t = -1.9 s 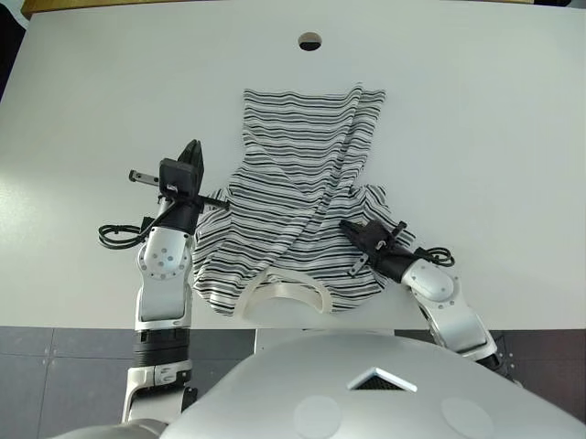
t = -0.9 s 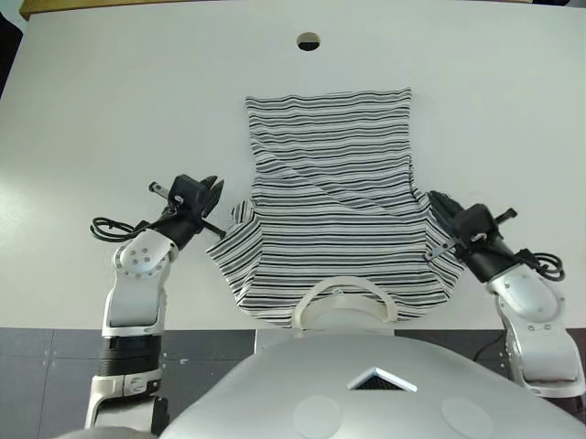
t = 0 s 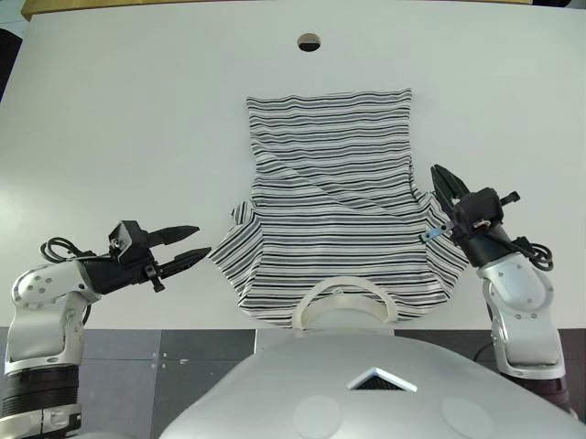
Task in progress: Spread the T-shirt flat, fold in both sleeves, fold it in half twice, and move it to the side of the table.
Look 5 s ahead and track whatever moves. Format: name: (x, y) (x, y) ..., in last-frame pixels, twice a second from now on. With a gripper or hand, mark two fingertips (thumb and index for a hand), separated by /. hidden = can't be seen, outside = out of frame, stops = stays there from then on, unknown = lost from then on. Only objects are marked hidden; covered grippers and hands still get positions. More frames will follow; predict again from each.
left gripper: (200, 229)/(211, 248) (208, 237)/(219, 256) (215, 241)/(225, 261) (216, 232)/(227, 252) (217, 240)/(223, 247) (248, 226)/(252, 232) (286, 238)/(287, 254) (306, 232)/(310, 258) (293, 196)/(301, 218) (278, 181)/(284, 193) (278, 186)/(283, 195)
right gripper: (431, 167)/(436, 165) (428, 172)/(433, 169) (426, 176)/(430, 173) (424, 177)/(429, 174) (422, 177)/(427, 175) (420, 175)/(424, 173) (451, 192)/(460, 190) (468, 217)/(483, 215) (460, 235)/(474, 233) (447, 241)/(455, 237) (414, 245)/(422, 239)

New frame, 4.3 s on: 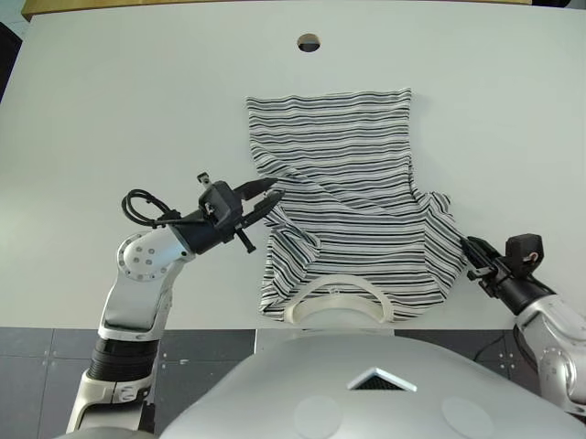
black and white striped T-shirt: (344, 207) (341, 205) (338, 204) (334, 202) (334, 202) (334, 202) (334, 202) (336, 206) (344, 215) (345, 177) (346, 159)
left gripper: (278, 179)/(284, 192) (278, 184)/(283, 194) (278, 190)/(283, 196) (278, 195)/(282, 198) (266, 226)/(267, 241) (254, 256)/(252, 283) (266, 273)/(263, 291) (279, 290)/(277, 296) (275, 287)/(273, 294) (270, 170)/(270, 177) (275, 122)/(278, 130)
right gripper: (461, 239)/(468, 236) (427, 243)/(435, 238) (394, 248)/(402, 241) (361, 252)/(369, 243) (387, 276)/(389, 251) (412, 299)/(410, 258) (410, 294)/(407, 269) (405, 292)/(403, 287) (415, 305)/(414, 298) (418, 204)/(420, 194) (406, 157)/(412, 149)

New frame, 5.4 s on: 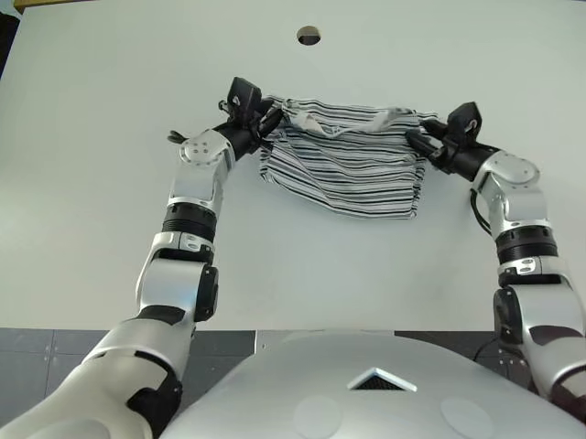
black and white striped T-shirt: (346, 156) (345, 155) (345, 157) (345, 158) (337, 170) (325, 188) (320, 195) (320, 195) (318, 196) stops
left gripper: (274, 100)/(282, 110) (244, 53)/(252, 55) (275, 113)/(281, 116) (307, 173)/(310, 177) (287, 179)/(290, 183) (270, 144)/(272, 149) (272, 146)/(274, 150) (277, 182)/(278, 187) (262, 189)/(266, 199) (236, 177)/(244, 195) (242, 192)/(247, 215)
right gripper: (406, 133)/(421, 122) (424, 104)/(436, 97) (412, 118)/(420, 112) (401, 132)/(404, 127) (390, 179)/(391, 174) (359, 220)/(360, 215) (350, 237)/(350, 232) (360, 250)/(361, 246) (373, 249)/(375, 240) (388, 238)/(392, 220) (382, 247)/(380, 226)

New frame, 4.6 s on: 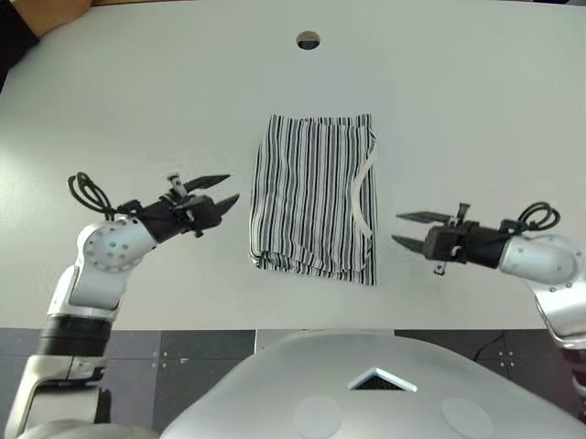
black and white striped T-shirt: (316, 198) (316, 198) (316, 198) (316, 199) (322, 235) (321, 215) (320, 185) (320, 177) (320, 175) (323, 176) (342, 169)
left gripper: (231, 175)/(240, 194) (245, 196)/(249, 220) (259, 217)/(257, 246) (268, 242)/(265, 257) (267, 278)/(265, 287) (271, 225)/(271, 232) (270, 156)/(273, 162) (245, 110)/(255, 115) (260, 112)/(269, 117) (287, 134)/(291, 138) (264, 110)/(267, 113)
right gripper: (391, 236)/(396, 216) (380, 249)/(376, 229) (369, 263)/(356, 242) (363, 260)/(353, 252) (370, 294)/(361, 287) (370, 242)/(369, 230) (371, 177)/(379, 161) (384, 154)/(397, 142) (364, 150)/(374, 142) (337, 160)/(340, 155) (366, 171)/(369, 166)
human hand: (81, 1)/(92, 2) (86, 1)/(99, 1) (91, 1)/(107, 1) (92, 1)/(108, 1) (92, 1)/(108, 1) (88, 1)/(102, 1) (84, 1)/(96, 1) (83, 1)/(94, 1) (82, 1)/(94, 1) (84, 1)/(96, 1) (89, 1)/(103, 1)

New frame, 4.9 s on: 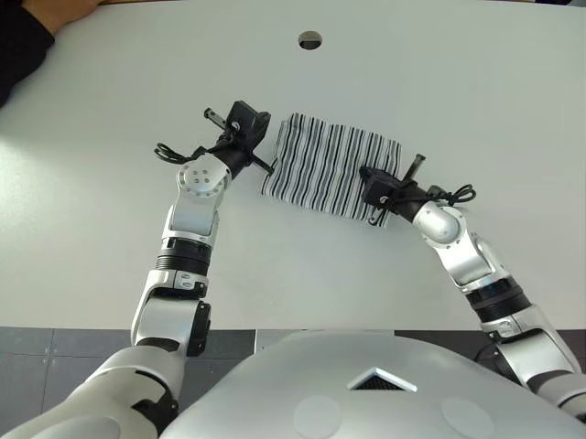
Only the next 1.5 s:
black and white striped T-shirt: (331, 169) (382, 170) (433, 170) (474, 170)
left gripper: (266, 112)/(270, 115) (252, 103)/(256, 106) (237, 94)/(241, 96) (225, 87)/(230, 89)
right gripper: (359, 172)/(362, 167) (393, 168)/(396, 163) (428, 163)/(431, 158) (455, 160)/(459, 155)

